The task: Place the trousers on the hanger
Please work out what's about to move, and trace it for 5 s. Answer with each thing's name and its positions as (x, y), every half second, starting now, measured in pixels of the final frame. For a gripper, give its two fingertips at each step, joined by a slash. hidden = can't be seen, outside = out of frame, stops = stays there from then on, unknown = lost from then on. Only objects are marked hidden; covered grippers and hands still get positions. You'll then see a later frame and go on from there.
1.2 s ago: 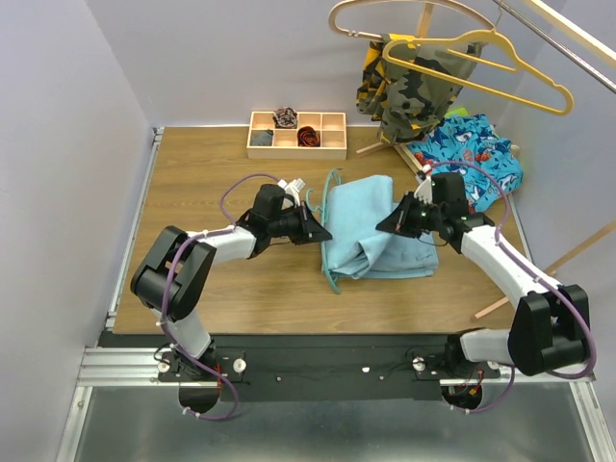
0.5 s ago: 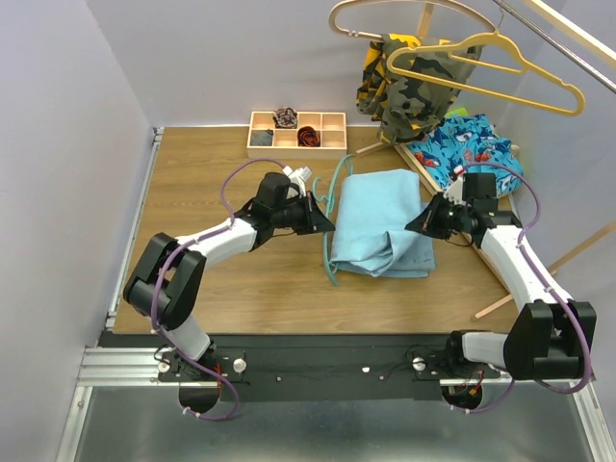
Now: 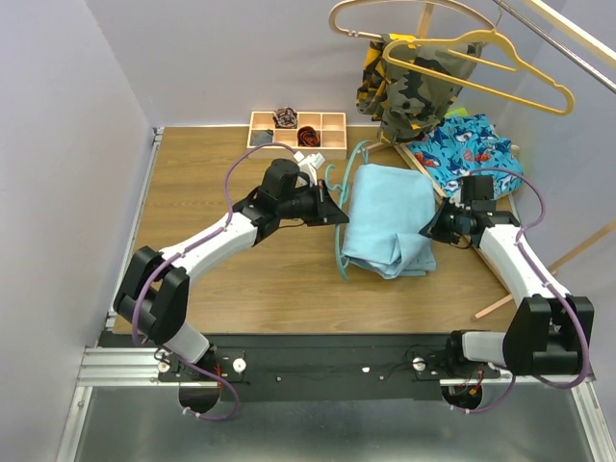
light blue trousers: (389, 221) (382, 221) (374, 221) (376, 217) (377, 214) (385, 223) (405, 223) (447, 199) (459, 176) (492, 164) (509, 156)
teal plastic hanger: (344, 207) (348, 205) (354, 203) (362, 197) (375, 193) (392, 199) (413, 192) (444, 151) (468, 125) (502, 100) (520, 90)
robot's left gripper: (347, 218)/(347, 218) (361, 213)/(361, 213) (365, 211)/(365, 211) (370, 198)/(370, 198) (388, 198)/(388, 198) (394, 196)/(396, 196) (385, 181)/(402, 181) (342, 172)/(361, 172) (336, 175)/(355, 175) stops
robot's right gripper: (424, 234)/(424, 234) (427, 231)/(427, 231) (430, 217)/(450, 227) (392, 208)/(404, 209) (346, 224)/(355, 222) (348, 226)/(348, 226) (377, 218)/(377, 218) (390, 173)/(390, 173) (408, 147)/(408, 147) (439, 110)/(439, 110) (462, 95)/(462, 95)

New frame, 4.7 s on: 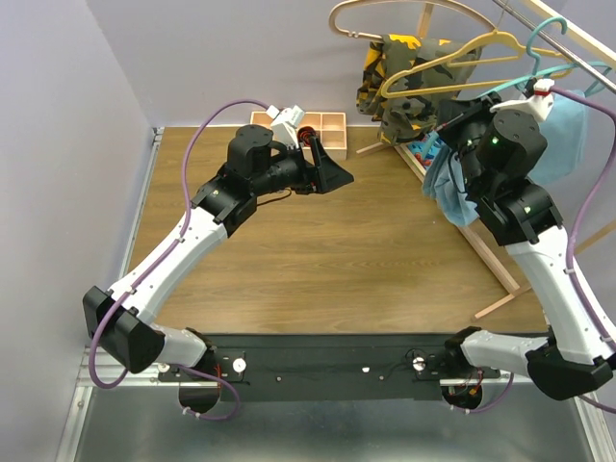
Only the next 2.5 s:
light blue trousers: (504, 156) (511, 156) (517, 157) (504, 154) (502, 149) (512, 149)
teal plastic hanger: (516, 90) (522, 91) (528, 92) (524, 91) stops
robot's left gripper: (334, 177)/(353, 177) (332, 177)/(351, 177) (330, 175)/(349, 175) (315, 171)/(337, 171) (254, 153)/(283, 149) (210, 151)/(243, 140)
robot's right gripper: (447, 100)/(447, 100) (467, 92)/(467, 92) (467, 100)/(467, 100) (470, 98)/(493, 122) (467, 142)/(498, 160) (460, 170)/(496, 181)

